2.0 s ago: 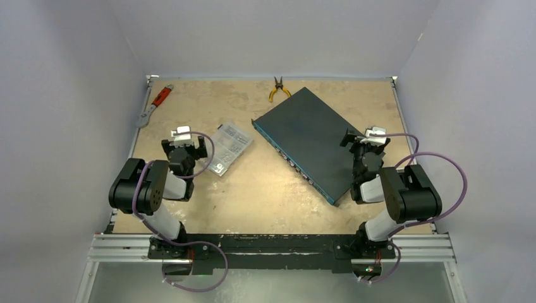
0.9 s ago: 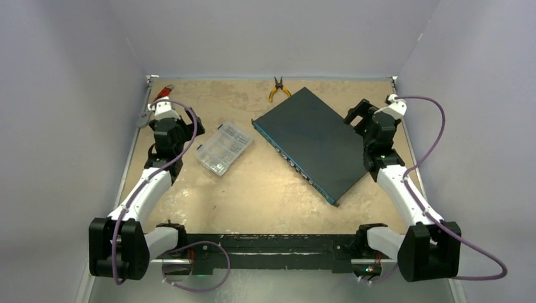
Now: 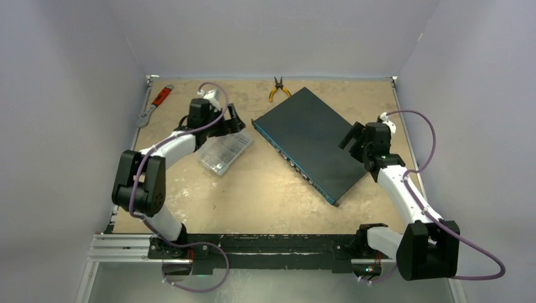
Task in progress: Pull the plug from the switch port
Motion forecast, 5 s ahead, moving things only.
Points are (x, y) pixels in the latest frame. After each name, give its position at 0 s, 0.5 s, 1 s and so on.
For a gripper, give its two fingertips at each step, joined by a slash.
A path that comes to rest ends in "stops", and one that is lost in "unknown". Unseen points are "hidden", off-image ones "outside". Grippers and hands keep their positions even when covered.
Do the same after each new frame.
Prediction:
dark network switch: (317, 142) (317, 142) (317, 142) (317, 142) (318, 138) (321, 135) (328, 137) (333, 139) (333, 140) (325, 141) (312, 143)
small silver plug: (280, 151) (280, 151) (280, 151) (280, 151) (281, 151) (286, 153) (297, 159) (305, 164) (309, 169) (305, 172) (294, 176)
robot's left gripper: (225, 130)/(245, 126) (250, 112)/(272, 115) (257, 117)/(274, 121) (262, 120)/(272, 122) (261, 122)/(270, 124) (262, 128)/(271, 129) (271, 139)/(280, 140) (277, 145)/(286, 146) (278, 151)/(291, 153) (271, 161)/(290, 163) (256, 167)/(276, 168)
robot's right gripper: (343, 141)/(362, 154) (355, 160)/(371, 178) (348, 159)/(364, 175) (346, 159)/(362, 173) (347, 151)/(364, 165) (352, 140)/(369, 153) (362, 137)/(380, 149) (367, 136)/(387, 147) (369, 134)/(388, 144) (359, 129)/(379, 137) (342, 128)/(361, 134)

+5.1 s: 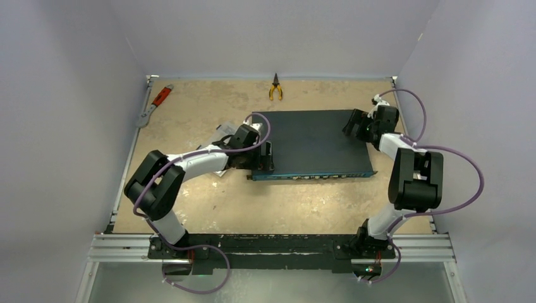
dark network switch: (309, 144) (307, 146) (310, 148) (311, 149) (305, 148) (301, 145) (296, 141) stops
clear plastic parts box: (224, 148) (221, 149) (220, 150) (219, 150) (215, 149) (212, 147) (208, 145) stops
small silver plug: (291, 177) (287, 179) (287, 180) (282, 175) (272, 170) (270, 169) stops
robot's left gripper: (254, 168)/(274, 169) (251, 167)/(270, 166) (253, 166)/(272, 164) (253, 146)/(273, 147) (249, 106)/(273, 111) (231, 132)/(255, 134) (231, 148)/(254, 148) (232, 177)/(251, 174) (246, 186)/(260, 180) (260, 181)/(266, 176) (262, 179)/(266, 173)
robot's right gripper: (341, 130)/(360, 135) (339, 136)/(358, 141) (342, 145)/(363, 150) (344, 149)/(365, 156) (336, 154)/(357, 161) (335, 150)/(355, 158) (331, 139)/(349, 147) (331, 122)/(350, 127) (322, 138)/(338, 143) (300, 148)/(315, 151) (289, 154)/(304, 155)

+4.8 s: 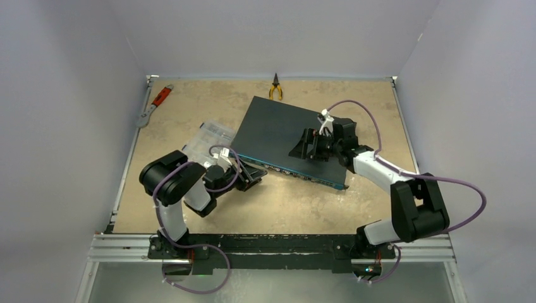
robot's left gripper: (261, 177)/(266, 171) (262, 178)/(265, 172) (252, 177)/(258, 171) (254, 175)/(260, 170) (257, 173)/(263, 167) (261, 172)/(266, 166) (264, 169)/(269, 164) (268, 168)/(269, 166) (268, 168)/(269, 166) (267, 169)/(268, 167) (263, 172)/(266, 168)

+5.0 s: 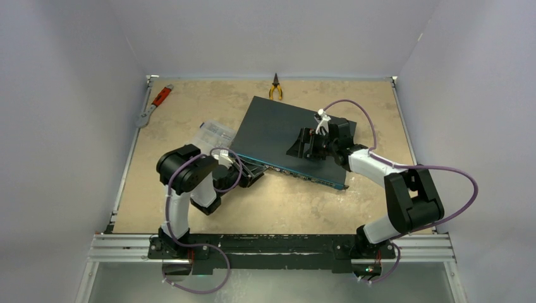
robot's left gripper: (264, 172)/(266, 168) (267, 168)/(268, 166) (268, 167)/(269, 167) (266, 169)/(267, 168) (261, 178)/(261, 177) (261, 176)/(265, 170) (267, 169)/(270, 164) (268, 169)/(269, 167) (265, 173)/(267, 170) (258, 182)/(259, 181) (259, 178)/(261, 174)

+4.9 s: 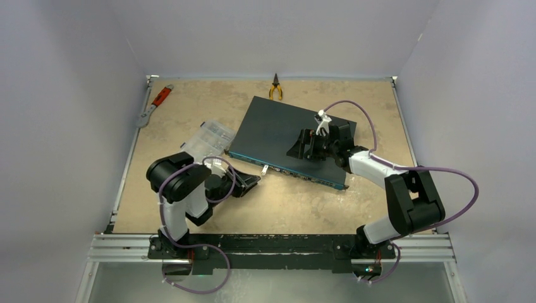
small silver plug: (265, 170) (265, 170) hidden hidden hidden hidden hidden hidden hidden (240, 190) (240, 190)
robot's left gripper: (257, 181)/(260, 177) (259, 154)/(268, 150) (261, 165)/(273, 169) (263, 171)/(270, 174) (264, 171)/(267, 173) (256, 177)/(260, 178) (242, 187)/(245, 187) (232, 188)/(242, 189) (238, 183)/(250, 185) (263, 178)/(275, 178) (262, 179)/(270, 174)

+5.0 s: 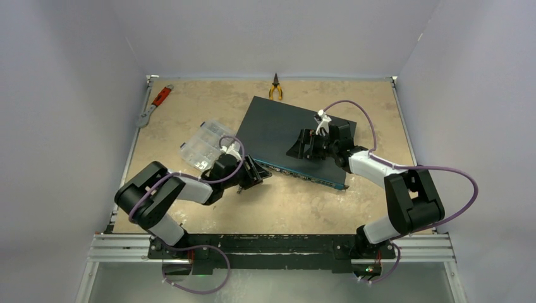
robot's left gripper: (263, 179)/(271, 174) (267, 176)/(272, 171) (266, 174)/(269, 170) (268, 171)/(270, 168) (270, 169)/(271, 167) (265, 172)/(267, 168) (267, 169)/(268, 166) (268, 168)/(269, 166) (267, 171)/(268, 170) stops

